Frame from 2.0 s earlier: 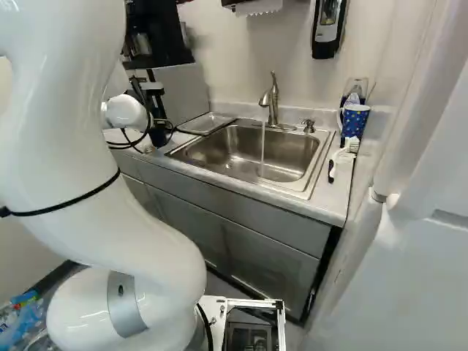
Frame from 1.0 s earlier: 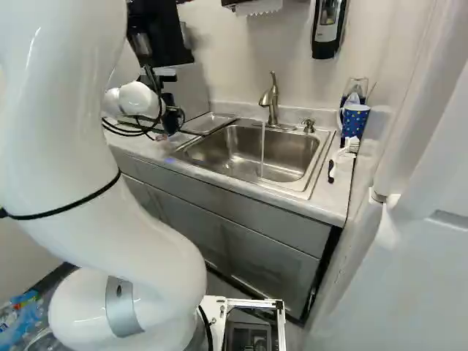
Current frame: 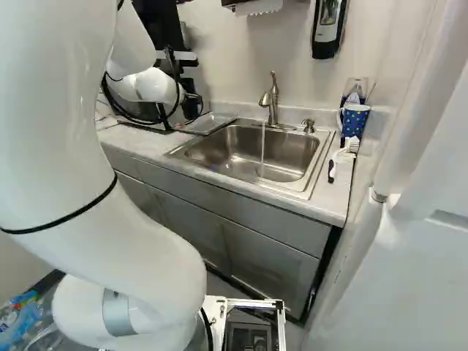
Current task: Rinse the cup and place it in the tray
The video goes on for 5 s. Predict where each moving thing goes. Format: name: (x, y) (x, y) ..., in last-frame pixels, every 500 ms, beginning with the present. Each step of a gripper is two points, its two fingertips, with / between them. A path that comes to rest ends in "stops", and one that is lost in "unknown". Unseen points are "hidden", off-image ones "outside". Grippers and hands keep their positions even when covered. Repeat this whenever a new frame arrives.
dark cup: (189, 99) (200, 99) (211, 98) (222, 98) (230, 98) (234, 101) (234, 107) (235, 113) (236, 118) (236, 125) (237, 132)
black robot gripper: (181, 96)/(200, 99) (192, 95)/(211, 99) (202, 94)/(222, 98) (213, 94)/(233, 98) (222, 95)/(242, 98) (225, 98)/(245, 102) (225, 104)/(246, 108) (226, 110)/(247, 114) (227, 115)/(247, 118) (227, 122)/(247, 126) (228, 129)/(248, 133)

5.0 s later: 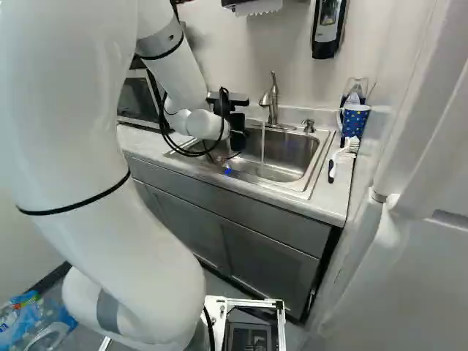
dark cup: (237, 132) (238, 133) (246, 135) (257, 137) stops
black robot gripper: (228, 129)/(248, 133) (230, 130)/(249, 134) (238, 132)/(258, 136) (249, 135)/(269, 138) stops

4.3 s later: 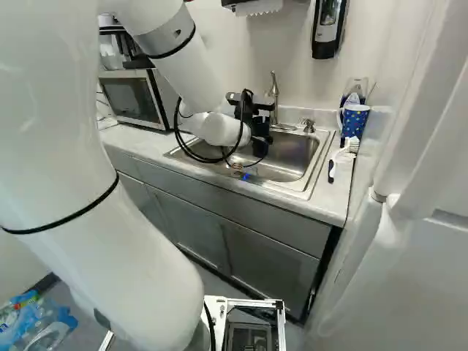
dark cup: (260, 137) (260, 137) (260, 137) (260, 137) (260, 137) (260, 137) (260, 137) (256, 136) (248, 136) (239, 132) (234, 125)
black robot gripper: (252, 135)/(272, 138) (252, 135)/(272, 138) (252, 135)/(272, 138) (252, 135)/(272, 138) (252, 135)/(272, 138) (252, 135)/(272, 138) (252, 135)/(272, 138) (247, 134)/(267, 138) (239, 133)/(259, 136) (230, 129)/(250, 132) (225, 122)/(245, 126)

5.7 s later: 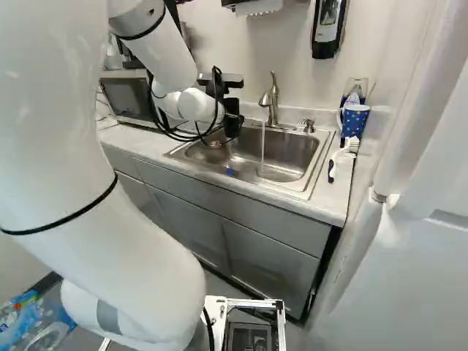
dark cup: (231, 118) (230, 112) (230, 103) (229, 98) stops
black robot gripper: (223, 115)/(243, 118) (222, 109)/(242, 113) (221, 100)/(241, 104) (220, 95)/(241, 99) (221, 93)/(240, 102) (222, 90)/(239, 105) (224, 88)/(237, 107) (227, 87)/(234, 108) (230, 86)/(231, 109) (233, 86)/(229, 109) (234, 86)/(228, 109)

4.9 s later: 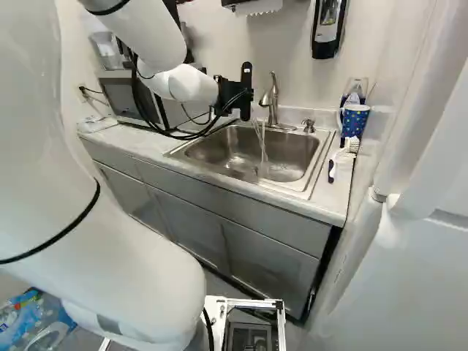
black robot gripper: (234, 86)/(228, 109) (236, 86)/(227, 109) (237, 87)/(226, 108) (237, 87)/(226, 108) (237, 87)/(226, 108) (237, 87)/(226, 108) (236, 87)/(226, 108) (234, 86)/(228, 109) (230, 86)/(231, 109) (227, 87)/(234, 109) (224, 88)/(237, 108)

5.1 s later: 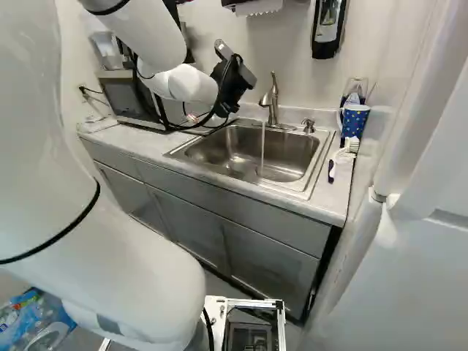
dark cup: (230, 98) (229, 98) (229, 98) (229, 98) (226, 97) (217, 94) (208, 92) (203, 97) (200, 104) (201, 110) (202, 112)
black robot gripper: (223, 88)/(238, 108) (221, 91)/(239, 104) (220, 93)/(241, 101) (220, 95)/(240, 99) (218, 94)/(238, 97) (209, 90)/(229, 94) (200, 88)/(220, 92) (195, 94)/(214, 97) (193, 100)/(211, 104) (194, 106)/(212, 109) (195, 108)/(213, 111)

